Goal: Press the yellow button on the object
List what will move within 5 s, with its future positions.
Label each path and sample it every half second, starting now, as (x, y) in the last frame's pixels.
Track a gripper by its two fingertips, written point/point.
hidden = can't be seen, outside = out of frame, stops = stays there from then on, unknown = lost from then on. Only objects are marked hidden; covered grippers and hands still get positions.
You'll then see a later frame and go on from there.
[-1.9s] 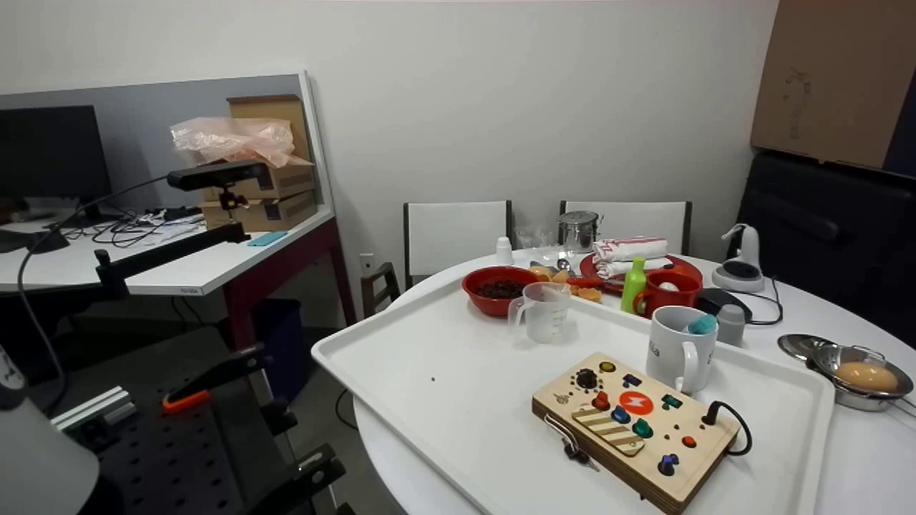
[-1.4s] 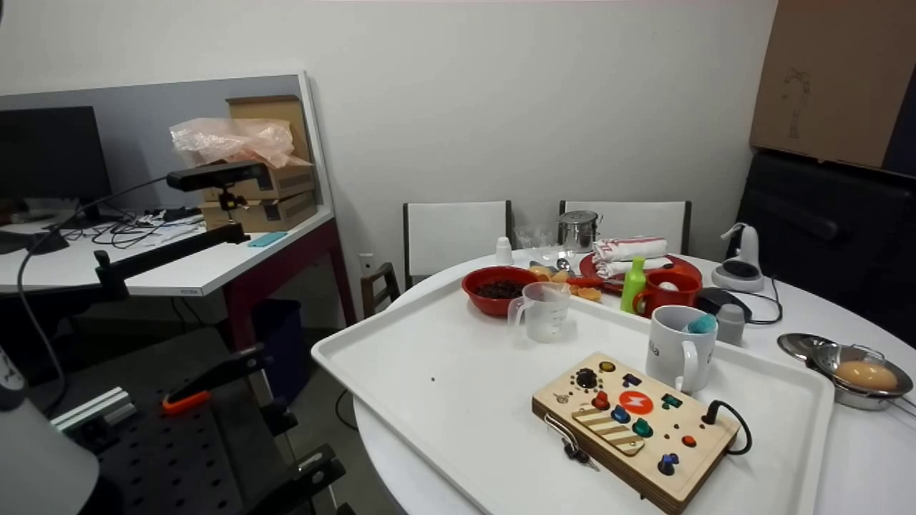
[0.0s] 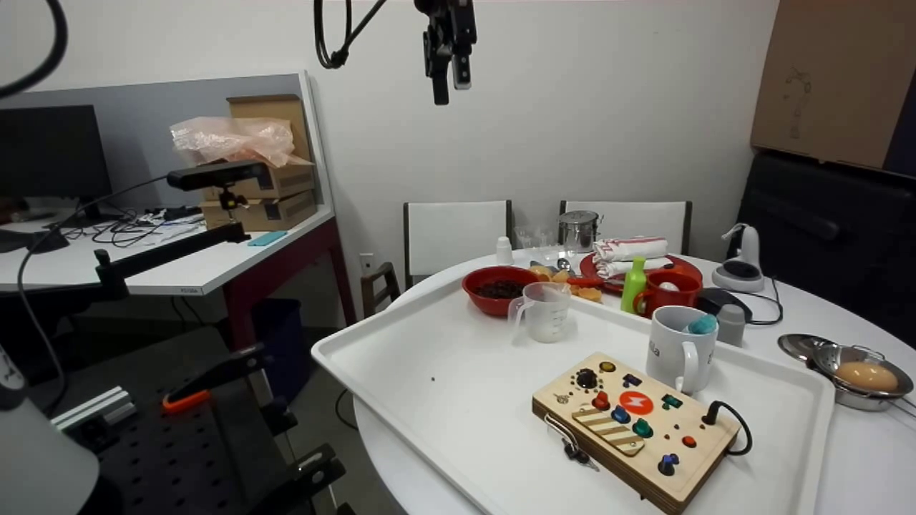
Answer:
gripper: (466, 91)/(446, 106) (526, 108)/(492, 122) (582, 179)/(541, 186) (577, 187)/(539, 193) (598, 222)/(547, 215) (596, 290)/(541, 266) (605, 290)/(549, 267) (609, 301)/(553, 277) (597, 315)/(570, 302) (577, 316)/(572, 314) (579, 333)/(574, 330)

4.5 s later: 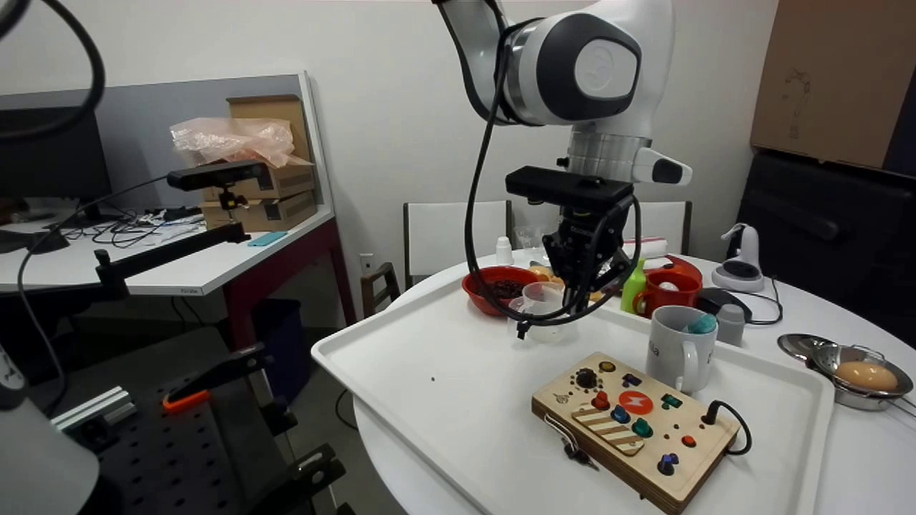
gripper: (577, 317)/(572, 315) (580, 333)/(574, 330) (582, 335)/(577, 332) (586, 341)/(580, 338) (599, 347)/(594, 344) (608, 357)/(603, 355) (615, 362)/(609, 359) (614, 366)/(609, 363) stops

